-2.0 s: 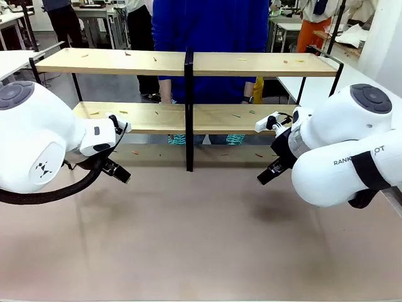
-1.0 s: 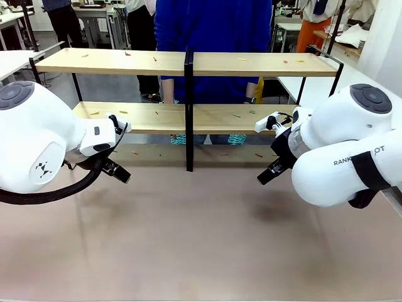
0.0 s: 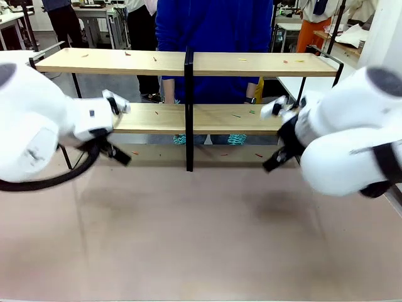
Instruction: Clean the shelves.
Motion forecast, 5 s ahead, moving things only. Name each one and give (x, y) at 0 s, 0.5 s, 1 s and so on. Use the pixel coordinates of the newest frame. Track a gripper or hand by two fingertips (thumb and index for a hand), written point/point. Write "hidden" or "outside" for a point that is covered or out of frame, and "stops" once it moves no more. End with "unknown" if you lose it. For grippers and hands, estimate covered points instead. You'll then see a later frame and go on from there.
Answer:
teal microfiber duster: (182, 140) (183, 140) (196, 110) (211, 48) (192, 2) (182, 2) (172, 1) (164, 2) (159, 12) (155, 21) (156, 21)
hand on the left: (180, 130)/(177, 135) (180, 128)/(177, 134) (192, 92)/(191, 102) (204, 37)/(209, 46) (199, 0)/(207, 2) (185, 3)/(197, 2) (170, 5)/(187, 2) (159, 8)/(178, 5) (160, 19)/(177, 15) (160, 30)/(177, 25) (160, 30)/(177, 24)
robot's left gripper: (130, 165)/(108, 150) (73, 61)/(35, 34) (19, 24)/outside (40, 34)/outside (82, 63)/(46, 47) (91, 71)/(57, 55) (95, 56)/(55, 42) (115, 69)/(76, 55) (116, 74)/(78, 60) stops
robot's right gripper: (287, 155)/(265, 170) (366, 70)/(331, 91) (357, 72)/(324, 93) (352, 73)/(319, 94) (360, 68)/(326, 91) (361, 70)/(327, 93) (355, 76)/(323, 99) (358, 74)/(325, 96) (356, 76)/(323, 97) (336, 80)/(298, 95) (322, 84)/(281, 85)

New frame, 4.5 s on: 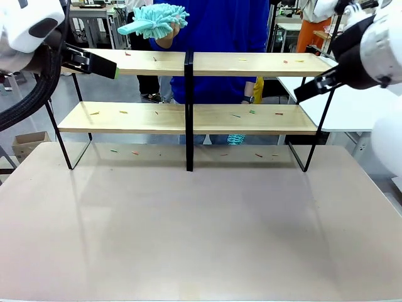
robot's left gripper: (116, 73)/(78, 60) (116, 73)/(78, 60) (116, 73)/(78, 60) (116, 73)/(78, 60) (116, 73)/(78, 60) (116, 73)/(78, 60) (130, 61)/(111, 61) (124, 47)/(112, 56) (110, 12)/(109, 45) (151, 14)/(146, 47) (153, 9)/(148, 43)
robot's right gripper: (336, 80)/(298, 95) (322, 84)/(281, 85) (305, 80)/(264, 82) stops

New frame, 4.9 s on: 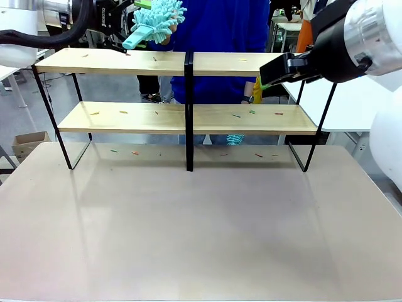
teal microfiber duster: (157, 20) (158, 19) (159, 18) (160, 17) (87, 16) (44, 16) hidden hidden hidden (47, 50) (80, 97)
teal microfiber duster: (236, 139) (240, 139) (245, 139) (250, 140) (251, 140) (252, 141) hidden (250, 131) (241, 107) (232, 84) (242, 66)
hand on the left: (161, 31)/(175, 26) (168, 32)/(180, 27) (176, 33)/(186, 29) (183, 34)/(191, 30) (180, 99)/(180, 101) (180, 138)/(176, 144) (184, 138)/(180, 144) (188, 125)/(186, 132) (194, 96)/(193, 105) (200, 66)/(201, 77) (219, 47)/(218, 59)
hand on the right: (239, 125)/(241, 133) (244, 126)/(246, 133) (249, 126)/(252, 134) (254, 126)/(257, 134) (254, 132)/(258, 139) (255, 137)/(260, 143) (256, 137)/(261, 142) (258, 131)/(262, 137) (260, 127)/(263, 134) (262, 124)/(264, 131) (261, 124)/(263, 131)
robot's left gripper: (154, 9)/(149, 43) (156, 27)/(155, 32) (155, 26)/(153, 36) (154, 30)/(153, 35) (102, 37)/(102, 41) outside outside outside outside outside (43, 204)/(43, 204)

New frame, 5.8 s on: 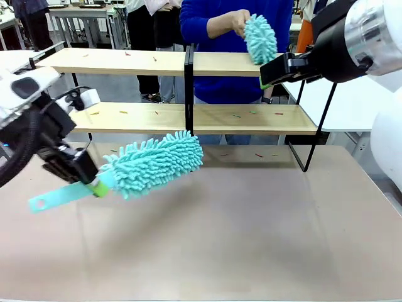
teal microfiber duster: (133, 171) (148, 165) (163, 160) (187, 144) (212, 126) (215, 131) (206, 120) (219, 122) (249, 128) (265, 124) (282, 125)
teal microfiber duster: (258, 36) (279, 39) (299, 42) (304, 30) (306, 14) (242, 96) hidden hidden hidden hidden (179, 133)
green paper scrap: (252, 112) (252, 112) (252, 112) (252, 112) (252, 112) (252, 112) (252, 112) (254, 112) (267, 112) hidden hidden
hand on the left: (249, 18)/(246, 31) (271, 22)/(267, 35) (292, 26)/(288, 38) (290, 18)/(287, 31) (281, 8)/(280, 21) (231, 85)/(226, 93) outside outside outside outside outside
hand on the right: (259, 124)/(261, 131) (264, 124)/(266, 131) (268, 124)/(271, 131) (270, 124)/(273, 131) (271, 124)/(273, 131) (270, 124)/(273, 131) (258, 127)/(258, 135) (254, 131)/(254, 138) outside outside outside
robot's left gripper: (106, 194)/(103, 194) (146, 182)/(143, 182) (142, 182)/(138, 182) (185, 168)/(181, 168) (212, 152)/(208, 153) (215, 156)/(211, 157) (211, 143)/(207, 145) (222, 145)/(218, 146) (252, 152)/(248, 152) (267, 146)/(262, 147) (278, 147)/(274, 147)

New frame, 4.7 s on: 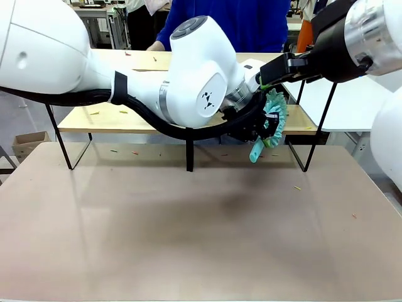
teal microfiber duster: (271, 123) (290, 127) (281, 141) (276, 155) (276, 154) (256, 158) (252, 158) (239, 155) (225, 151) (192, 134) (75, 61)
teal microfiber duster: hidden (179, 133) (149, 138) (113, 138) (94, 138) (92, 138) (91, 137) (120, 136) (150, 136) (175, 136) (178, 139)
yellow paper scrap: (308, 128) hidden (320, 181) stops
green paper scrap: (114, 151) (114, 151) (114, 151) hidden hidden hidden hidden hidden hidden (74, 151) (74, 151)
orange paper scrap: (135, 153) (135, 153) (135, 153) hidden hidden hidden hidden hidden hidden (73, 152) (73, 152)
hand on the left: outside outside outside outside outside outside outside outside outside (184, 123)/(178, 129) (183, 131)/(177, 136)
hand on the right: outside outside outside outside (258, 123)/(259, 130) (258, 123)/(260, 130) (259, 123)/(261, 130) (258, 124)/(260, 131) (258, 125)/(260, 132) (257, 127)/(259, 134) (256, 133)/(258, 140)
robot's left gripper: (272, 146)/(267, 146) (285, 151)/(280, 151) (267, 162)/(263, 162) (257, 179)/(253, 178) (245, 177)/(242, 176) (217, 181)/(214, 180) (215, 182)/(213, 181) (189, 175)/(187, 174) (175, 174)/(174, 173) (169, 168)/(168, 167) (67, 99)/(65, 100)

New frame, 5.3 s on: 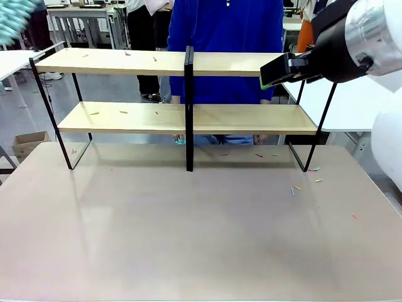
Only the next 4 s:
teal microfiber duster: (5, 18) hidden hidden hidden hidden (22, 39) (51, 38) (80, 37) (113, 42)
teal microfiber duster: (180, 142) (186, 137) (178, 95) (165, 87) (152, 89) (139, 91) (109, 95) (80, 99) (87, 92)
yellow paper scrap: (95, 113) (95, 113) (95, 113) (95, 113) (95, 113) (95, 113) (85, 132) (75, 150) (71, 158)
yellow paper scrap: (123, 112) (123, 112) (123, 112) (122, 112) (120, 112) (119, 111) (97, 134) (75, 156) (66, 165)
small brown paper scrap: (156, 113) (156, 113) (156, 113) hidden hidden hidden hidden (70, 151) (70, 151)
hand on the left: (182, 137)/(177, 140) (179, 110)/(173, 117) (179, 73)/(173, 78) (172, 64)/(165, 69) (162, 62)/(155, 67) (153, 60)/(144, 65) (136, 65)/(128, 71) (120, 69)/(112, 77) (129, 71)/(121, 79)
hand on the right: (256, 137)/(258, 143) (256, 135)/(257, 141) (252, 130)/(249, 137) (253, 129)/(250, 136) (256, 129)/(253, 136) stops
robot's left gripper: outside outside outside outside outside outside outside (35, 69)/(33, 71) (119, 71)/(115, 73)

